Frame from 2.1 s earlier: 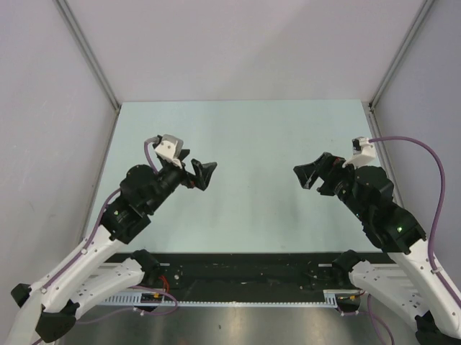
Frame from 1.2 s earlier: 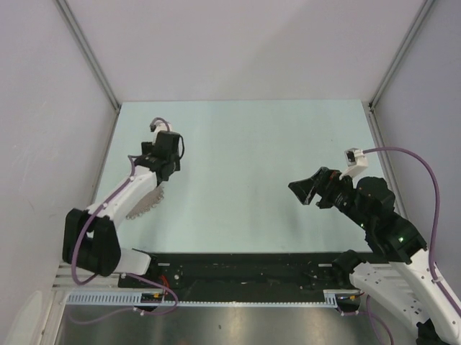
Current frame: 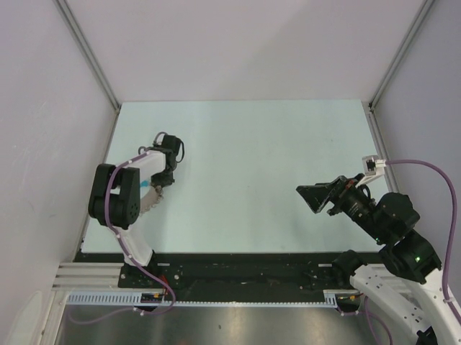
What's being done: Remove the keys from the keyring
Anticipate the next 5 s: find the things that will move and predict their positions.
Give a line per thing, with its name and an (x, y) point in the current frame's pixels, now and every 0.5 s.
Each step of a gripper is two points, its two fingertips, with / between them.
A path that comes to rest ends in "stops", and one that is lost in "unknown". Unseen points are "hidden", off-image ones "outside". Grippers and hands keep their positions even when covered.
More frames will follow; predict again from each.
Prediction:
large metal keyring with blue handle: (143, 197) (148, 198) (148, 198) (148, 198) (149, 197) (149, 196) (170, 192) (194, 187) (205, 181) (209, 181) (214, 183)
keys with red and yellow tags: hidden hidden hidden hidden hidden hidden hidden (166, 191) (180, 187) (185, 187) (192, 188)
robot's left gripper: (156, 186)/(160, 186) (173, 184)/(173, 184) (183, 177)/(190, 177) (158, 184)/(169, 183) (160, 187)/(167, 186) (165, 189)/(165, 189) (189, 183)/(189, 183) (215, 177)/(215, 177) (222, 168)/(222, 168) (224, 169)/(224, 169) (223, 169)/(229, 167)
robot's right gripper: (298, 186)/(314, 184) (298, 186)/(316, 183) (282, 193)/(300, 193) (285, 190)/(301, 189) (287, 190)/(303, 189) (288, 190)/(303, 188) (273, 191)/(289, 190) (248, 198)/(265, 195) (213, 198)/(231, 192) (205, 185)/(222, 182) (214, 176)/(218, 176)

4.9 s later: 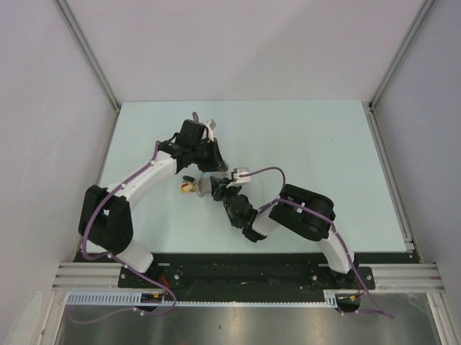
large metal keyring with blue handle: (210, 182) (229, 185) (248, 178) (257, 181) (257, 178) (248, 159) (237, 148) (235, 145) stops
keys with red and yellow tags: (188, 185) (206, 196) (240, 198) (246, 206) (248, 206) (253, 200) (248, 186) (246, 186) (241, 181) stops
robot's left gripper: (226, 169)/(227, 169) (203, 148)/(222, 146) (219, 161)/(230, 167) (245, 177)/(248, 188) (249, 187)/(249, 187) (242, 170)/(242, 170) (234, 159)/(234, 159) (232, 157)/(232, 157) stops
robot's right gripper: (213, 176)/(217, 176) (230, 181)/(234, 180) (254, 164)/(256, 162) (260, 164)/(261, 163) (265, 160)/(266, 159) (270, 177)/(280, 170) (240, 197)/(248, 189) (235, 191)/(245, 179) (233, 193)/(242, 182) (234, 185)/(242, 177) (237, 179)/(239, 178)

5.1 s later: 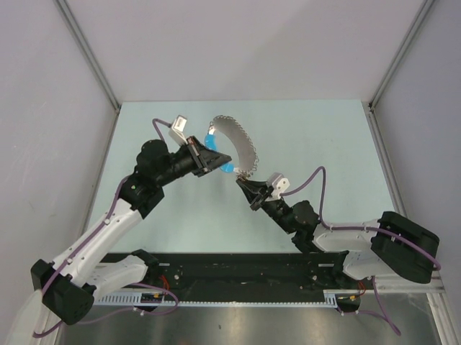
large metal keyring with blue handle: (233, 146) (228, 150) (230, 159) (253, 195) (239, 191) (245, 196) (250, 194) (257, 188) (255, 180) (254, 184) (267, 203)
keys with red and yellow tags: (242, 178) (240, 182) (241, 189) (260, 193) (256, 199) (258, 205) (262, 206) (262, 198) (260, 193) (259, 195) (261, 203)
robot's left gripper: (230, 157)/(230, 157) (226, 160)/(226, 160) (224, 167)/(228, 166) (212, 167)/(223, 170) (237, 176)/(242, 189) (243, 185)/(244, 202) (240, 176)/(244, 195) (249, 185)/(252, 198) (254, 179)/(259, 189) stops
robot's right gripper: (238, 178)/(238, 178) (247, 180)/(247, 180) (250, 182)/(250, 182) (261, 179)/(261, 179) (257, 186)/(257, 186) (256, 190)/(256, 190) (257, 189)/(257, 189) (260, 179)/(260, 179) (262, 179)/(262, 179) (261, 183)/(261, 183) (267, 189)/(267, 189)

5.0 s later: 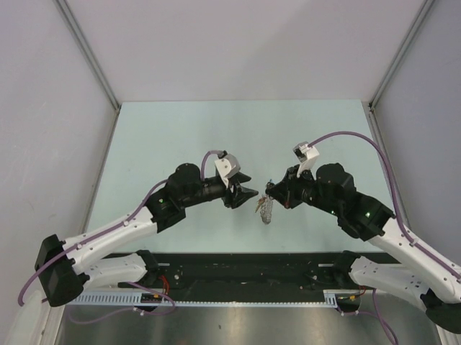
large metal keyring with blue handle: (267, 204) (273, 198) (250, 218) (254, 205) (251, 205) (253, 213) (255, 207) (252, 200) (255, 200) (254, 195) (254, 195)
keys with red and yellow tags: (261, 203) (275, 209) (261, 207) (252, 198) (250, 195) (249, 195) (247, 191) (247, 185) (249, 183) (249, 179) (249, 177)
robot's left gripper: (252, 179)/(258, 192) (254, 186)/(259, 201) (239, 169)/(242, 189) (243, 181)/(243, 198) (247, 187)/(245, 206) (248, 186)/(247, 203) (231, 169)/(237, 186) (244, 180)/(248, 194) (244, 174)/(249, 186) (240, 171)/(246, 181) (244, 175)/(250, 186)
robot's right gripper: (268, 190)/(268, 190) (272, 196)/(272, 196) (263, 202)/(263, 202) (255, 189)/(255, 189) (252, 188)/(252, 188) (252, 192)/(252, 192) (253, 186)/(253, 186) (253, 179)/(253, 179) (253, 178)/(253, 178) (254, 174)/(254, 174) (253, 173)/(253, 173)

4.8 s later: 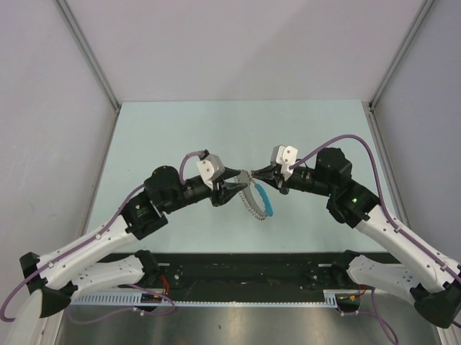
large metal keyring with blue handle: (254, 196) (254, 193) (255, 193) (253, 193) (252, 198) (251, 200) (248, 199) (246, 202) (250, 208) (249, 211) (247, 204)
keys with red and yellow tags: (249, 178) (249, 176) (250, 176) (250, 177) (251, 180) (251, 185) (252, 188) (249, 189) (251, 194) (253, 197) (255, 191)
robot's left gripper: (242, 173)/(247, 184) (248, 174)/(254, 185) (251, 172)/(256, 181) (254, 176)/(254, 176) (249, 179)/(249, 179) (250, 181)/(250, 181) (250, 184)/(250, 184) (249, 185)/(249, 185) (250, 189)/(250, 189) (250, 194)/(250, 194) (249, 185)/(249, 185)
robot's right gripper: (254, 173)/(254, 173) (253, 173)/(253, 173) (254, 172)/(254, 172) (255, 173)/(255, 173) (256, 178)/(256, 178) (255, 188)/(255, 188) (257, 190)/(257, 190) (252, 194)/(252, 194) (258, 200)/(260, 192) (257, 198)/(259, 191) (267, 182)/(269, 178)

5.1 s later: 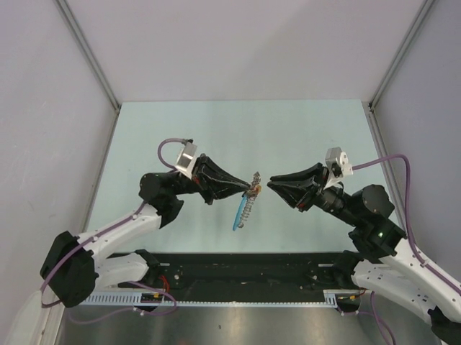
large metal keyring with blue handle: (247, 203) (249, 202) (244, 211) (244, 210) (244, 216) (257, 190) (258, 192) (256, 198) (254, 200) (251, 200) (249, 201)
keys with red and yellow tags: (255, 190) (258, 195) (258, 201) (259, 199) (258, 206) (267, 178) (263, 180) (262, 186) (260, 187) stops
robot's left gripper: (249, 186)/(249, 186) (254, 189)/(254, 189) (253, 188)/(253, 188) (253, 184)/(253, 184) (250, 200)/(250, 200) (260, 179)/(260, 179) (260, 182)/(260, 182) (259, 186)/(259, 186) stops
robot's right gripper: (267, 181)/(269, 178) (263, 189)/(264, 184) (258, 182)/(259, 180) (262, 182)/(264, 179) (278, 177)/(282, 174) (284, 180)/(288, 176) (270, 194)/(274, 188) (262, 189)/(265, 184) (259, 189)/(261, 184) stops

